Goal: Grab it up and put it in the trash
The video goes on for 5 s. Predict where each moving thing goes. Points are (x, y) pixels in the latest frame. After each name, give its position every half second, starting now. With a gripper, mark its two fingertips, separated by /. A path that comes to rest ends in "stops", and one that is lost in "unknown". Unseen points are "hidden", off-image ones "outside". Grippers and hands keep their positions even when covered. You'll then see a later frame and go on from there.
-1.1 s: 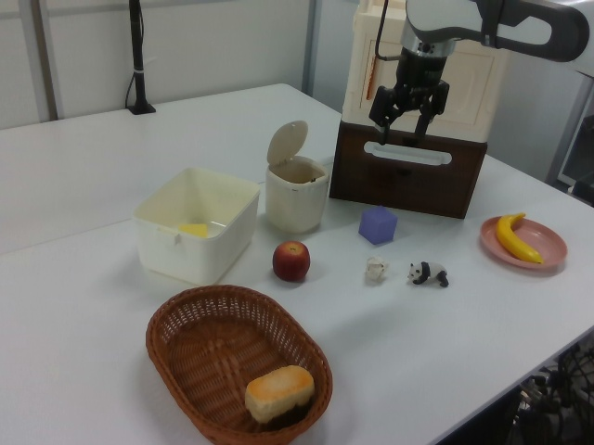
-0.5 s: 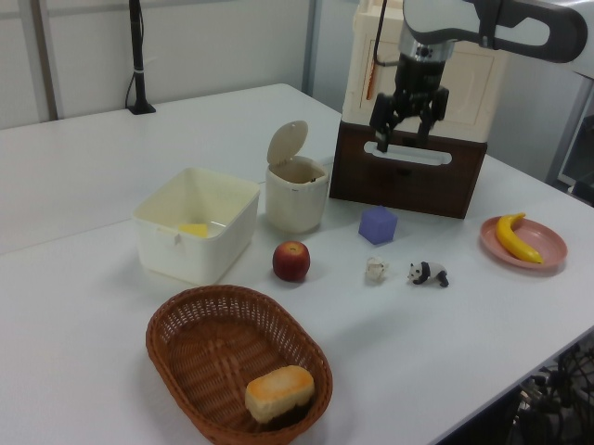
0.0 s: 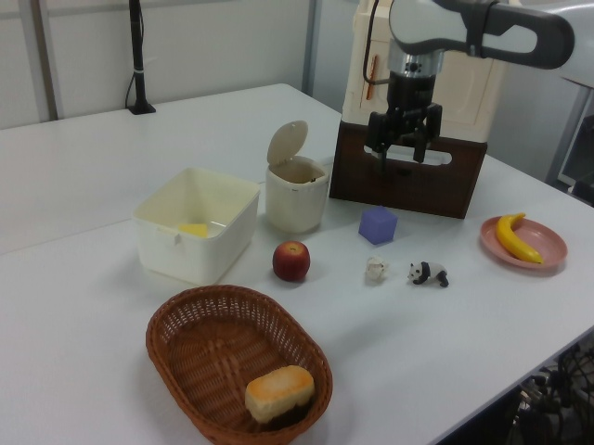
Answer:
crumpled white paper ball: (376, 269) (376, 269) (376, 269) (376, 269) (376, 269) (376, 269) (373, 259) (361, 217) (347, 175) (329, 157) (322, 153)
gripper: (417, 161)/(381, 170) (397, 189)/(363, 197) (402, 214)/(368, 224) (392, 250)/(361, 263) (391, 256)/(361, 270) (390, 261)/(366, 274) (379, 265)/(375, 267) (363, 213)/(360, 214) (352, 169)/(349, 170) (332, 156)/(328, 156) (324, 149)/(320, 149)

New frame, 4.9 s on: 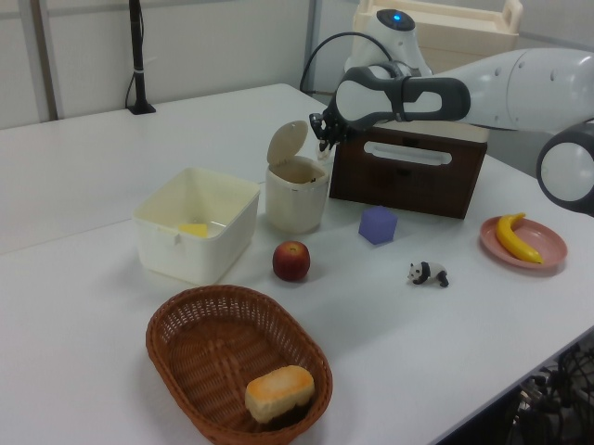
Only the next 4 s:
crumpled white paper ball: (324, 151) (308, 166) hidden hidden hidden hidden hidden hidden hidden
gripper: (326, 149)/(323, 149) (312, 164)/(308, 164) (327, 161)/(293, 160) (337, 154)/(301, 155) (358, 149)/(322, 155) (382, 146)/(343, 152) (407, 139)/(369, 147) (412, 138)/(375, 147) (418, 140)/(381, 149)

